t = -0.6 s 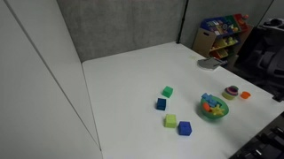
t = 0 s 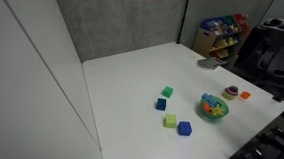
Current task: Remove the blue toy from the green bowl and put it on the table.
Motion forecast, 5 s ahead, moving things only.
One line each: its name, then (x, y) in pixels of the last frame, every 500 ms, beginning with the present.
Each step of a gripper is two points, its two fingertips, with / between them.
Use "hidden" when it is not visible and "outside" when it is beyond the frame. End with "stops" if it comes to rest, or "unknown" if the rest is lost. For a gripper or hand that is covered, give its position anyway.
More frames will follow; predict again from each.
blue toy: (209, 99) (209, 99) (209, 99) (209, 99) (209, 99) (209, 100) (210, 100) (209, 96) (208, 88) (206, 81) (194, 94)
gripper: outside outside/(282, 44) (256, 56)/(249, 61) (236, 72)/(228, 77) (224, 84)/(217, 90) (219, 93)/(210, 98) (215, 98)/(206, 103) (212, 99)/(206, 102) (211, 93)/(207, 95) (210, 80)/(206, 82) (214, 72)/(204, 75)

